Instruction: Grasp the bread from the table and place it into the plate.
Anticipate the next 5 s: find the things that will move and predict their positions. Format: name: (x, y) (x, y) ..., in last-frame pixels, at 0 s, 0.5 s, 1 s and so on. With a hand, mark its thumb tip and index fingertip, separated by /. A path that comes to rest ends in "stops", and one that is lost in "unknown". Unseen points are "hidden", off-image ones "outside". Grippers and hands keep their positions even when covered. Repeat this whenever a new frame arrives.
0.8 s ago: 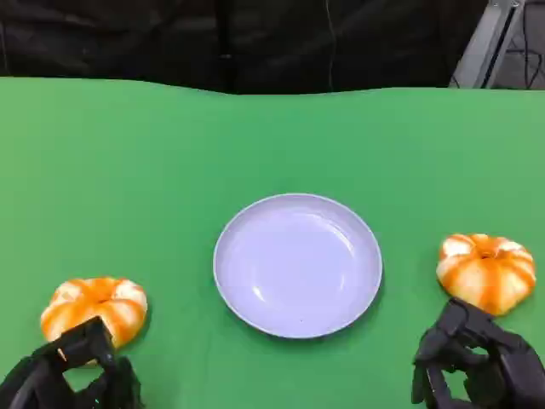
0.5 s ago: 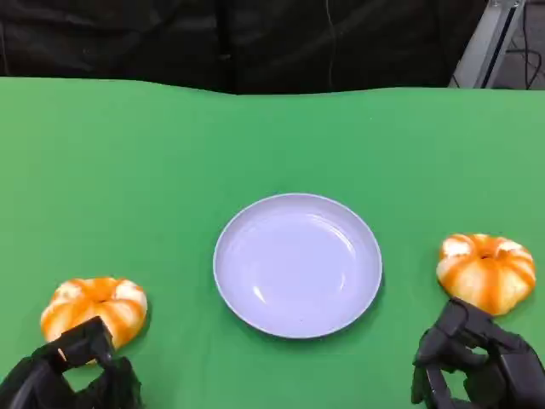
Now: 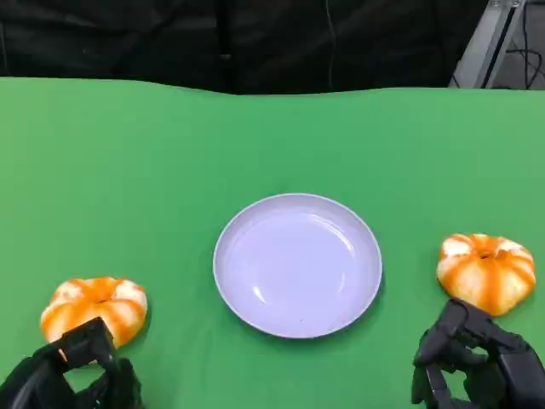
orange and white striped bread: (94, 320) (94, 320) (94, 320) (94, 320) (94, 320) (95, 318) (99, 312) (120, 277) (178, 228) (247, 224) (287, 247)
left robot hand: (125, 361)/(115, 366) (143, 392)/(132, 350) (109, 359)/(114, 253) (113, 369)/(124, 266) (112, 374)/(126, 278) (109, 364)/(122, 283) (116, 345)/(125, 289) (139, 311)/(138, 259) (196, 265)/(192, 211) (262, 261)/(263, 208) (293, 282)/(307, 230)
right robot hand: (423, 367)/(417, 361) (423, 367)/(416, 361) (420, 367)/(413, 361) (419, 367)/(412, 361) (419, 367)/(412, 361) (419, 367)/(412, 361) (420, 367)/(412, 361) (420, 366)/(413, 360) (420, 365)/(413, 359) (417, 365)/(409, 359) (414, 365)/(406, 360)

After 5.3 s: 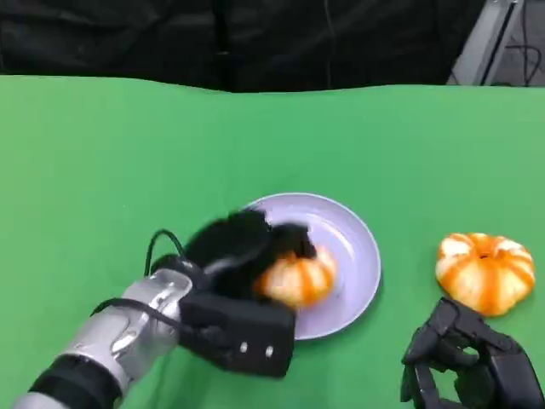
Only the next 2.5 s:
orange and white striped bread: (289, 274) (278, 287) stops
left robot hand: (285, 308)/(313, 254) (280, 310)/(310, 223) (265, 300)/(291, 237) (201, 316)/(219, 303) (130, 377)/(122, 372) (122, 367)/(114, 364)

